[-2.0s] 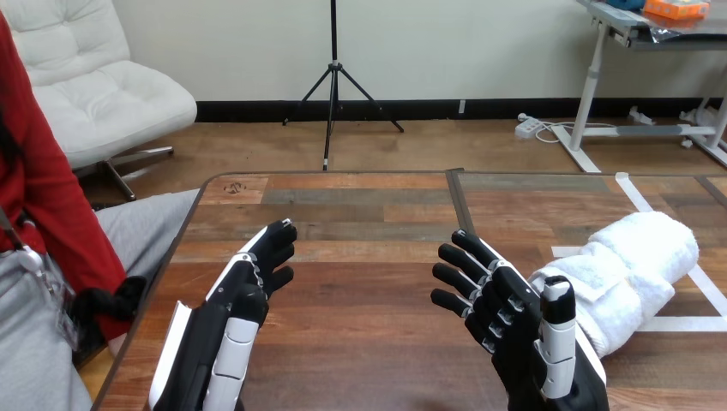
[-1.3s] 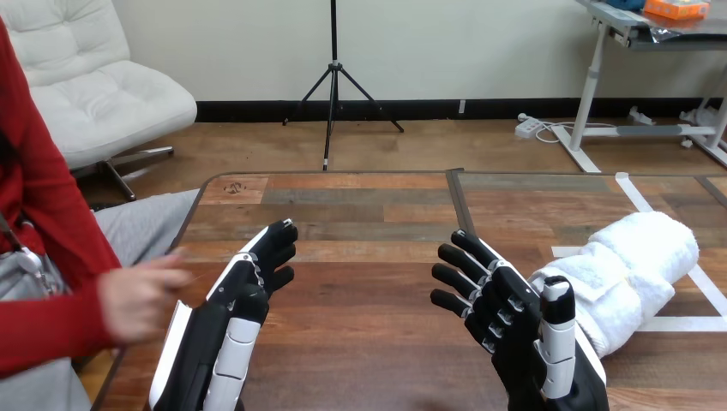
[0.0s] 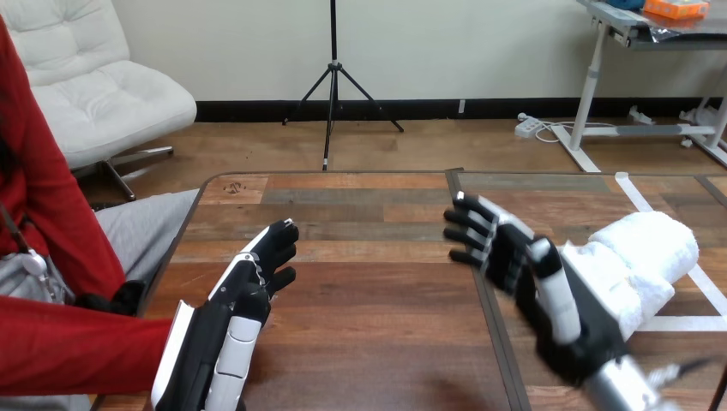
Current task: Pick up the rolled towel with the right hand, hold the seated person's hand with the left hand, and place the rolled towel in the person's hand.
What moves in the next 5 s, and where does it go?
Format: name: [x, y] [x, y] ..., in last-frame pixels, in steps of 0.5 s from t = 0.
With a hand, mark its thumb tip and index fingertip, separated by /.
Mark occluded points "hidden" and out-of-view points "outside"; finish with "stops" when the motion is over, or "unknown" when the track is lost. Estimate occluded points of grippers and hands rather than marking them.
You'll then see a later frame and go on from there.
right robot hand: [537, 242]/[456, 199] [525, 210]/[471, 158] [528, 185]/[488, 124] [528, 182]/[504, 109] [535, 183]/[517, 105] [555, 199]/[536, 112] [578, 220]/[557, 121] [602, 241]/[579, 131] [638, 262]/[597, 148] [677, 284]/[616, 167] [692, 313]/[612, 201]
person's bare hand: [233, 318]/[250, 335] [239, 313]/[254, 332] [298, 270]/[319, 290] [383, 244]/[409, 266] [435, 239]/[457, 267] [387, 260]/[407, 285] [314, 286]/[333, 308] [242, 313]/[259, 330] [227, 318]/[244, 335] stops

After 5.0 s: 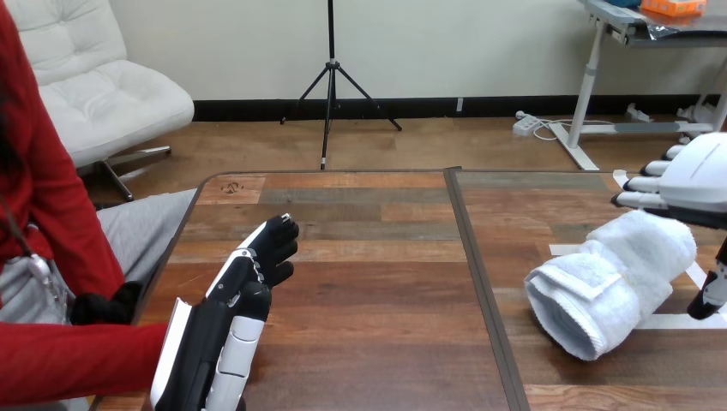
rolled white towel: [613, 284] [613, 284] [613, 284] [613, 284] [613, 284] [613, 284] [614, 287] [616, 291] [620, 291] [623, 292] [631, 289]
left robot hand: [257, 287]/[290, 217] [257, 286]/[290, 216] [254, 285]/[289, 216] [255, 286]/[288, 217] [255, 286]/[286, 217] [253, 286]/[285, 217] [248, 285]/[282, 217] [237, 286]/[275, 217] [231, 287]/[268, 217] stops
right robot hand: [692, 313]/[612, 201] [687, 307]/[598, 194] [660, 311]/[578, 196] [628, 322]/[552, 209] [606, 327]/[534, 215] [595, 331]/[524, 223] [596, 344]/[519, 241] [605, 360]/[522, 260] [617, 364]/[532, 266] [625, 367]/[538, 270] [640, 362]/[550, 274]
person's bare hand: [227, 318]/[244, 335] [227, 318]/[244, 335] [227, 318]/[244, 335] [231, 315]/[246, 332] [236, 313]/[247, 329] [247, 309]/[250, 327] [259, 305]/[254, 325] [268, 303]/[259, 324] stops

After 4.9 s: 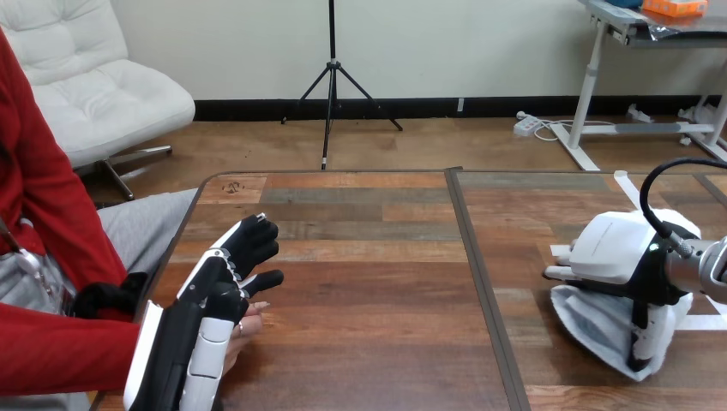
rolled white towel: [627, 291] [645, 283] [668, 279] [675, 277] [668, 276] [653, 281] [643, 283] [641, 282] stops
right robot hand: [635, 367]/[544, 274] [659, 341]/[575, 276] [662, 320]/[608, 288] [659, 318]/[619, 291] [637, 311]/[608, 284] [621, 304]/[600, 276] [610, 299]/[587, 268] [596, 293]/[575, 258] [584, 284]/[565, 246] [575, 288]/[549, 248] [555, 285]/[532, 232]

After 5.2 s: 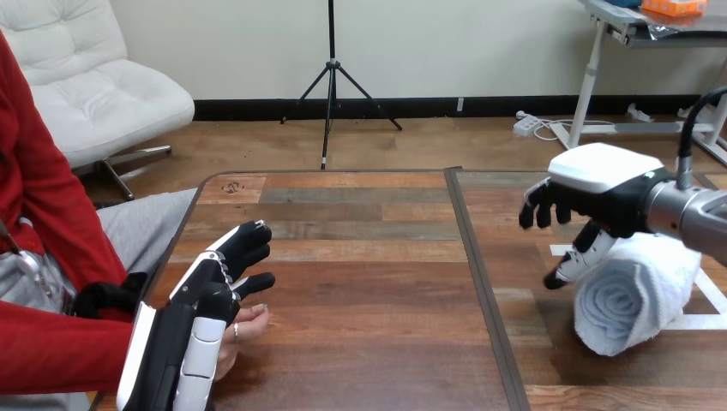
left robot hand: [219, 287]/[264, 224] [220, 287]/[264, 224] [224, 288]/[267, 224] [229, 288]/[271, 225] stops
right robot hand: [546, 284]/[525, 226] [539, 269]/[528, 202] [550, 235]/[548, 170] [572, 192]/[576, 132] [605, 195]/[603, 121] [647, 216]/[628, 111] [680, 257]/[646, 133] [691, 270]/[648, 146] [702, 284]/[649, 160] [697, 289]/[633, 166] [690, 301]/[610, 181]

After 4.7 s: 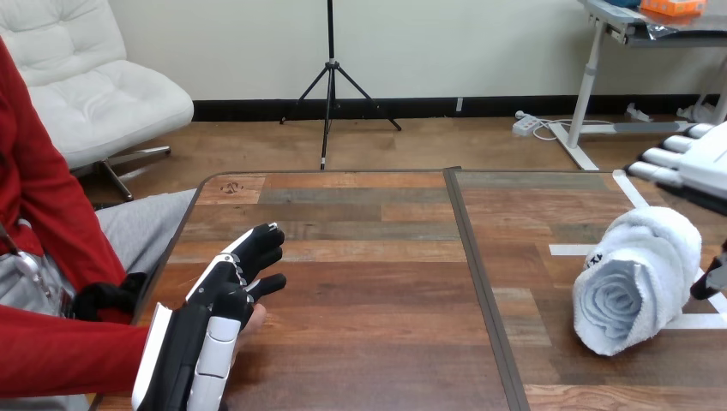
left robot hand: [234, 288]/[276, 226] [234, 288]/[276, 226] [234, 288]/[276, 226] [234, 288]/[276, 226] [231, 288]/[274, 225] [229, 287]/[272, 224] [226, 287]/[269, 224] [218, 288]/[263, 223] [208, 289]/[256, 221] [198, 288]/[250, 218] [186, 285]/[244, 215]
right robot hand: [693, 293]/[625, 170] [688, 307]/[600, 188] [677, 313]/[585, 200] [669, 320]/[572, 213] [672, 333]/[569, 231] [676, 346]/[566, 249] [677, 350]/[564, 259] [672, 342]/[567, 265] [665, 331]/[573, 273] [660, 328]/[578, 277] [657, 329]/[585, 278]
person's bare hand: [261, 305]/[266, 310] [261, 305]/[266, 310] [261, 305]/[266, 310] [261, 306]/[266, 310] [259, 306]/[266, 309] [257, 306]/[266, 309] [255, 307]/[266, 309] [252, 308]/[266, 308] stops

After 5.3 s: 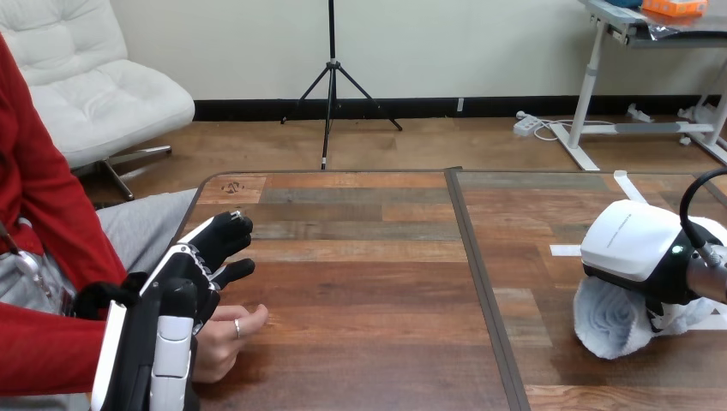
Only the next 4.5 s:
rolled white towel: [643, 287] [640, 285] [618, 269] [595, 239] [587, 206] [590, 179] [591, 164] [592, 151] [593, 177] [594, 199]
left robot hand: [179, 283]/[241, 213] [179, 283]/[239, 213] [183, 284]/[243, 216] [191, 286]/[248, 220] [204, 288]/[256, 223] [221, 289]/[265, 225] [257, 301]/[258, 217] [298, 314]/[247, 207] [298, 316]/[249, 194] [299, 318]/[251, 184]
right robot hand: [655, 329]/[588, 278] [645, 328]/[585, 269] [610, 311]/[572, 232] [575, 275]/[567, 183] [560, 237]/[571, 141] [554, 208]/[578, 114] [557, 188]/[587, 95] [562, 171]/[596, 77] [560, 192]/[594, 102] [559, 209]/[593, 123]
person's bare hand: [248, 310]/[266, 308] [248, 310]/[266, 308] [248, 310]/[266, 308] [248, 310]/[266, 308] [248, 311]/[271, 309] [251, 312]/[281, 312] [252, 313]/[280, 311] [252, 313]/[276, 310] [249, 311]/[268, 317] [247, 310]/[261, 322]

